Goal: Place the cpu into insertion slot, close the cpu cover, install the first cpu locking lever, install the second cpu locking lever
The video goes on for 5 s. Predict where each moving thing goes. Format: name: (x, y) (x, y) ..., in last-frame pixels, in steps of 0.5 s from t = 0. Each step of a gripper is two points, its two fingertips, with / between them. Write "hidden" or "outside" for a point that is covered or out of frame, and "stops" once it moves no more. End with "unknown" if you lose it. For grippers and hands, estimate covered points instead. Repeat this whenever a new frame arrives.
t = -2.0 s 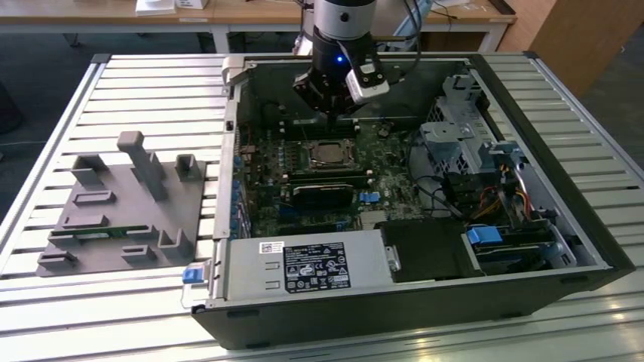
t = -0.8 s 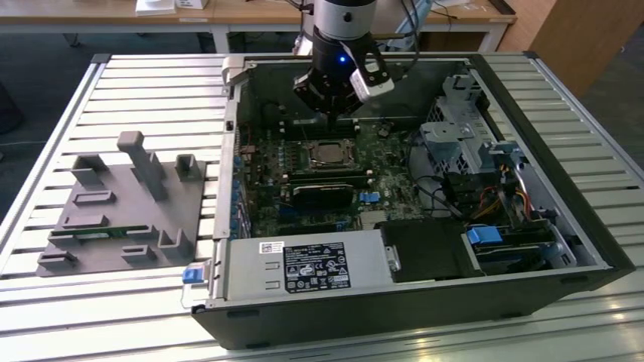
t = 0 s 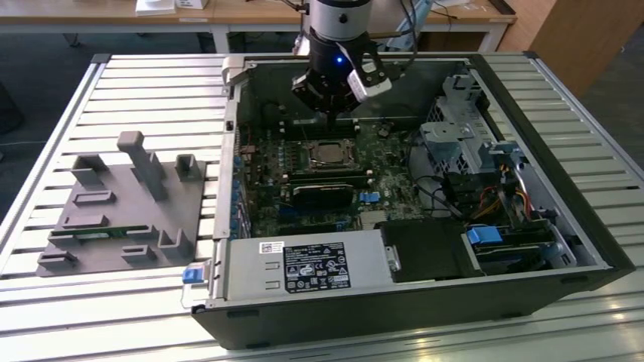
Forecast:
gripper: (330, 133)/(329, 133) (329, 132)/(328, 132) (328, 132)/(327, 132) (325, 132)/(325, 132) (322, 133)/(322, 133) (319, 133)/(319, 133) (314, 133)/(314, 133) (308, 134)/(308, 134) (302, 134)/(301, 134) (297, 135)/(297, 135) (294, 134)/(294, 134)

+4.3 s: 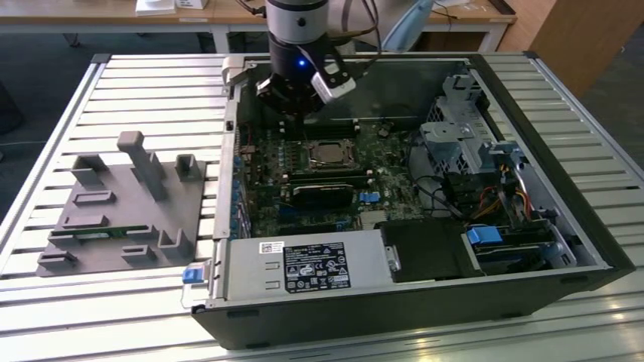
gripper: (299, 134)/(299, 134) (295, 135)/(295, 135) (293, 133)/(292, 133) (292, 130)/(292, 130) (293, 129)/(292, 129) (294, 129)/(294, 129) (295, 128)/(294, 129) (298, 128)/(298, 128) (302, 128)/(302, 128) (307, 128)/(307, 128) (311, 128)/(311, 128)

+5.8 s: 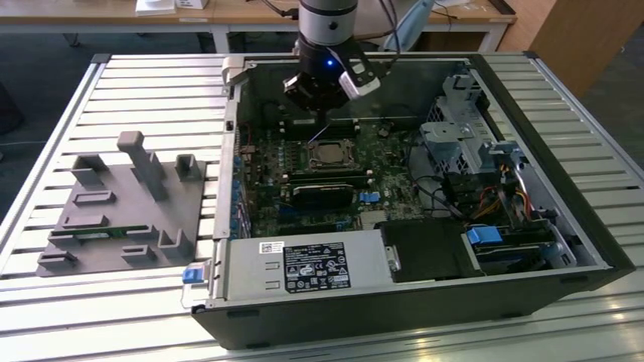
gripper: (320, 129)/(319, 129) (321, 130)/(321, 130) (322, 130)/(322, 130) (325, 131)/(325, 131) (329, 131)/(328, 131) (330, 133)/(330, 133) (334, 136)/(334, 136) (335, 138)/(335, 138) stops

